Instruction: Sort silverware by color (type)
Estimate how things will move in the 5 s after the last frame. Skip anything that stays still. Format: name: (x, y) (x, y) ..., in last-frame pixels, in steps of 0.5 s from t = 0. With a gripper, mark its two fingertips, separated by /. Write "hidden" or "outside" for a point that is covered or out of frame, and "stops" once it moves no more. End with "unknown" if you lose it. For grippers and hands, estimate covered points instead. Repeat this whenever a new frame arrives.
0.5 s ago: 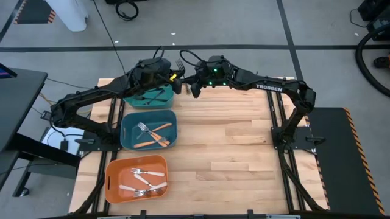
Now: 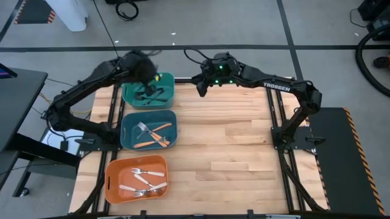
robot's left gripper: (155, 75)/(155, 75) (148, 85)/(149, 87) (150, 71)/(152, 75) (125, 64)/(128, 67) (128, 89)/(130, 92) (141, 97)/(142, 100) (145, 100)/(147, 102) (146, 102)/(147, 104) (145, 101)/(147, 103) (145, 101)/(147, 103) (149, 108)/(150, 110)
robot's right gripper: (190, 82)/(192, 79) (191, 80)/(192, 77) (192, 78)/(195, 75) (215, 73)/(217, 70) (223, 89)/(224, 86) (223, 106)/(223, 103) (222, 109)/(222, 106) stops

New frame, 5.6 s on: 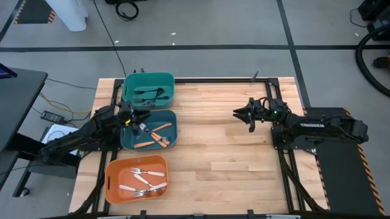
robot's right gripper: (233, 114)/(233, 111) (241, 110)/(241, 106) (256, 108)/(256, 104) (262, 109)/(261, 104) stops

